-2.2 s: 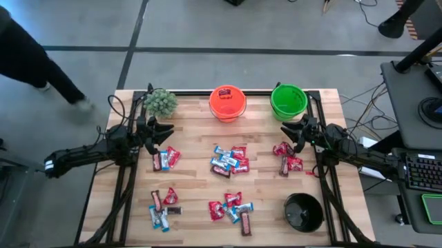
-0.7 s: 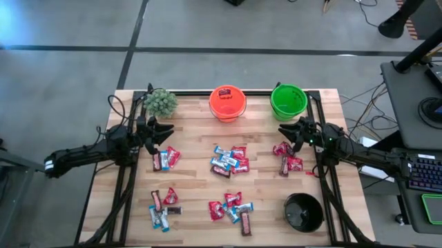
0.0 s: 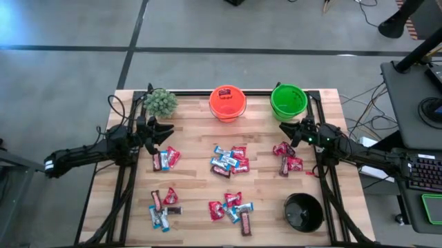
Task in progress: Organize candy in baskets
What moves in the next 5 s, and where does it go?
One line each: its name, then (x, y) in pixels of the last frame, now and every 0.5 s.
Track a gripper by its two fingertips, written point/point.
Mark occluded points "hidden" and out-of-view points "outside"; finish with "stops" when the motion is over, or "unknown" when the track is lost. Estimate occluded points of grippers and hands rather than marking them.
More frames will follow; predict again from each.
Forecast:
robot's left gripper: (175, 126)/(175, 131) (174, 125)/(175, 129) (174, 124)/(174, 127) (172, 120)/(173, 122) (174, 121)/(175, 123) (175, 120)/(175, 122) (176, 118)/(175, 121) (180, 111)/(179, 116) (193, 109)/(194, 114) (187, 107)/(189, 113) (171, 109)/(173, 117)
robot's right gripper: (278, 127)/(280, 125) (278, 127)/(280, 125) (278, 127)/(280, 125) (278, 127)/(280, 125) (278, 127)/(280, 125) (278, 127)/(280, 125) (278, 127)/(280, 125) (278, 125)/(279, 123) (279, 125)/(280, 122) (279, 119)/(281, 115) (271, 119)/(274, 116)

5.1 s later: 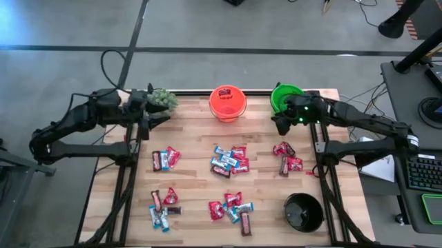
robot's left gripper: (169, 108)/(171, 116) (164, 110)/(166, 119) (158, 110)/(160, 119) (160, 111)/(161, 121) (162, 110)/(163, 119) (164, 109)/(165, 117) stops
robot's right gripper: (270, 118)/(273, 115) (271, 123)/(275, 120) (271, 131)/(277, 126) (277, 138)/(282, 132) (287, 144)/(293, 138) (292, 149)/(298, 144) (289, 152)/(294, 147) (289, 152)/(295, 148) (288, 152)/(293, 148) (291, 151)/(293, 150) (292, 151)/(292, 151)

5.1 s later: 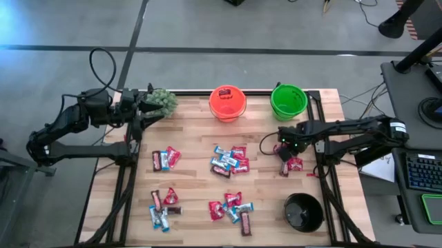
robot's left gripper: (165, 107)/(166, 115) (164, 107)/(165, 115) (164, 107)/(165, 115) (162, 107)/(163, 116) (160, 107)/(161, 116) (160, 107)/(161, 116) (160, 109)/(161, 117) (160, 109)/(161, 118) (164, 111)/(164, 121) (175, 112)/(176, 123) (194, 121)/(194, 133)
robot's right gripper: (292, 150)/(292, 150) (293, 144)/(293, 144) (300, 144)/(300, 144) (301, 155)/(302, 155) (303, 183)/(303, 183) (312, 213)/(312, 212) (315, 215)/(316, 215) (315, 217)/(320, 213) (315, 203)/(322, 200) (300, 189)/(306, 185) (293, 180)/(300, 176)

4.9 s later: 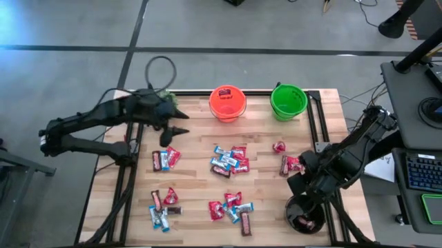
robot's left gripper: (191, 119)/(191, 131) (204, 127)/(204, 138) (212, 131)/(211, 141) (220, 133)/(218, 143) (220, 138)/(217, 148) (222, 142)/(218, 152) stops

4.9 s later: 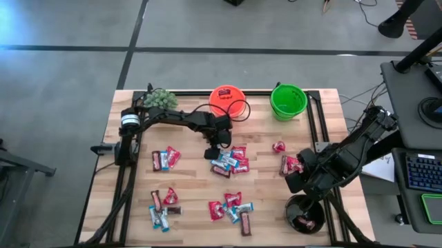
blue and white candy bar: (223, 152) (223, 152) (223, 151) (222, 152) (223, 148) (223, 130) (224, 106) (224, 97) (226, 105) stops
robot's left gripper: (222, 143)/(220, 153) (220, 146)/(218, 154) (220, 148)/(219, 152) (218, 152)/(218, 153) (217, 149)/(217, 149) (225, 126)/(225, 126) (220, 99)/(220, 99) (218, 94)/(218, 98) (216, 90)/(216, 98) (213, 95)/(213, 102) (209, 86)/(209, 94)
robot's right gripper: (292, 179)/(299, 176) (291, 180)/(298, 176) (291, 180)/(298, 177) (291, 180)/(298, 177) (291, 180)/(298, 176) (291, 179)/(297, 175) (290, 180)/(296, 176) (289, 178)/(295, 175) (289, 178)/(295, 175) (286, 166)/(293, 163) (283, 160)/(290, 157)

